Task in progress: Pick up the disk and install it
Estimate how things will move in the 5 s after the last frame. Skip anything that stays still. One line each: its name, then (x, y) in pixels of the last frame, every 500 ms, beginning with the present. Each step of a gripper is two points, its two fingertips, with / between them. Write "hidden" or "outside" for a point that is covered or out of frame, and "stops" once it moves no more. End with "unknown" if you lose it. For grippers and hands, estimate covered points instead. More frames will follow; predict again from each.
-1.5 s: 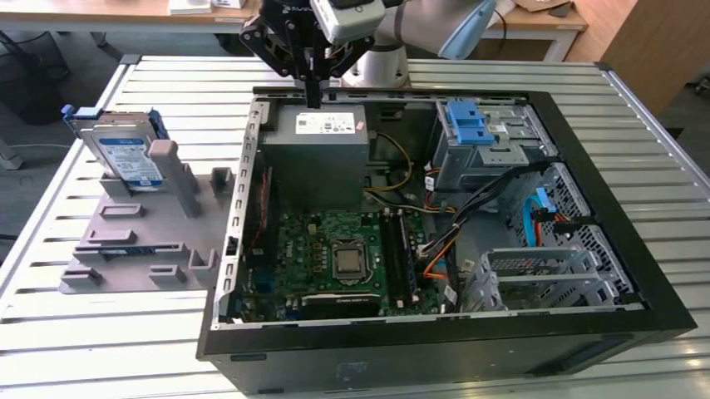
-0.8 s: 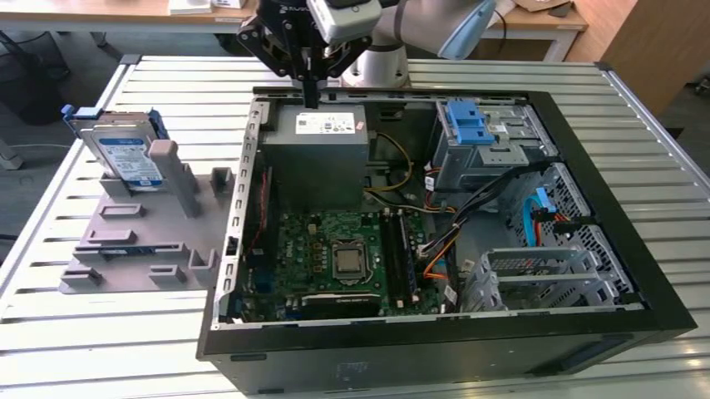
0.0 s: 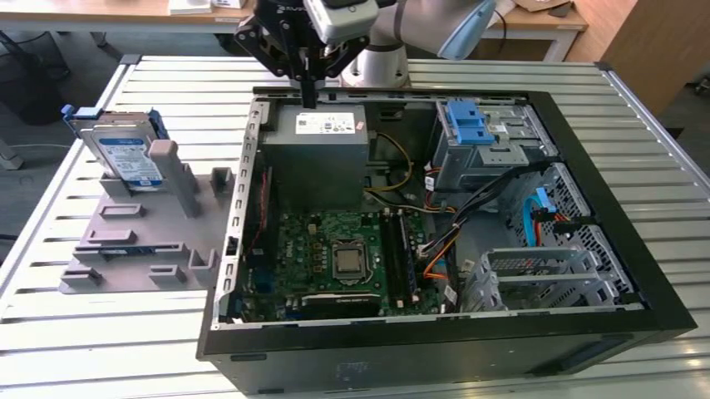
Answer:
gripper: (313, 105)/(313, 105) (312, 105)/(311, 105) (310, 105)/(310, 105) (309, 105)/(308, 105) (308, 105)/(307, 105) (306, 104)/(305, 104) (303, 104)/(302, 104) (300, 103)/(299, 103) (296, 102)/(296, 102) (293, 102)/(293, 102) (290, 101)/(289, 101)

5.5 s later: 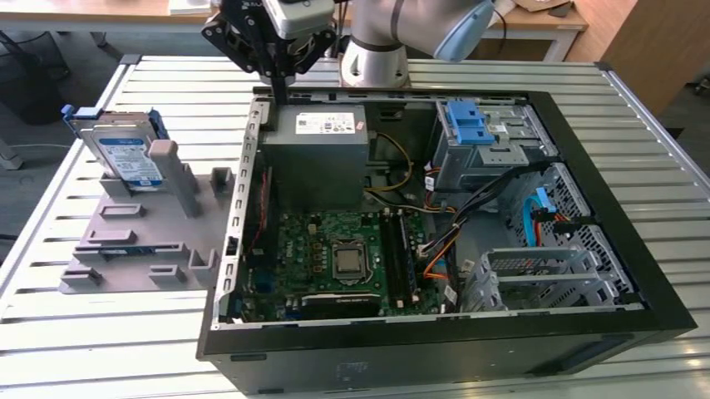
gripper: (286, 101)/(286, 101) (284, 100)/(283, 100) (281, 100)/(280, 100) (278, 100)/(277, 100) (275, 100)/(275, 100) (272, 99)/(272, 99) stops

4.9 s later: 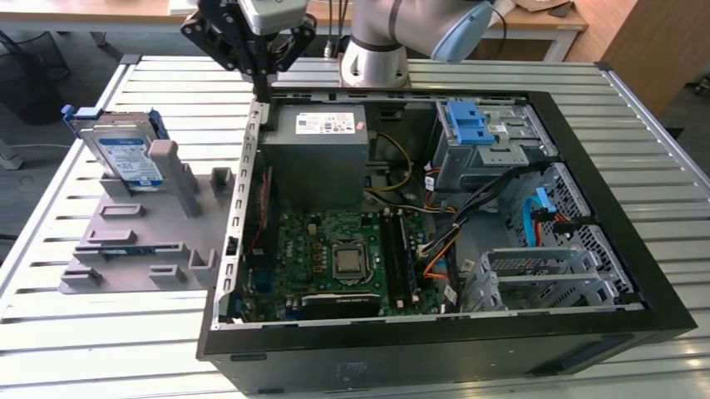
gripper: (269, 99)/(269, 99) (266, 99)/(266, 99) (263, 99)/(263, 99) (260, 99)/(260, 99) (258, 99)/(257, 99) (255, 99)/(255, 99) (253, 99)/(252, 99) (250, 99)/(250, 99) (247, 99)/(246, 99) stops

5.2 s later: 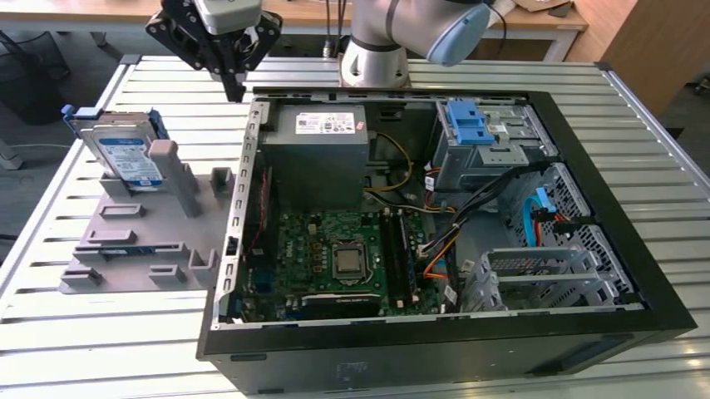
gripper: (240, 98)/(240, 98) (237, 98)/(237, 98) (234, 97)/(233, 97) (230, 97)/(229, 97) (225, 96)/(225, 96) (222, 96)/(222, 96) (221, 96)/(221, 96) (220, 96)/(219, 96) (216, 96)/(216, 96) (213, 96)/(212, 96) (208, 96)/(208, 96)

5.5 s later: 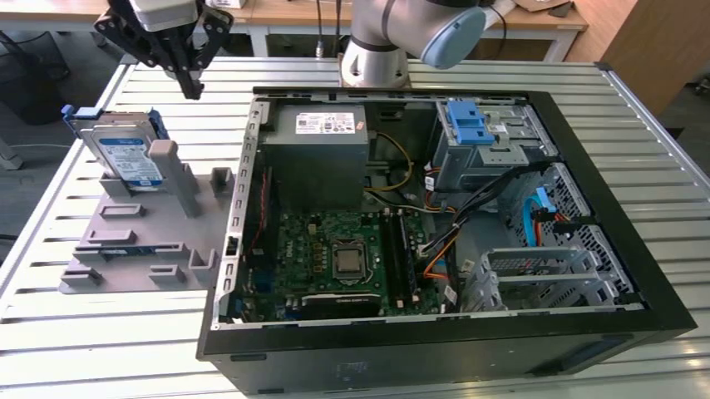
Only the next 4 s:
gripper: (198, 95)/(197, 95) (189, 95)/(189, 95) (185, 95)/(185, 95) (185, 95)/(185, 95) (183, 95)/(183, 95) (180, 94)/(179, 94) (176, 94)/(175, 94) (173, 94)/(172, 94) (169, 94)/(169, 94)

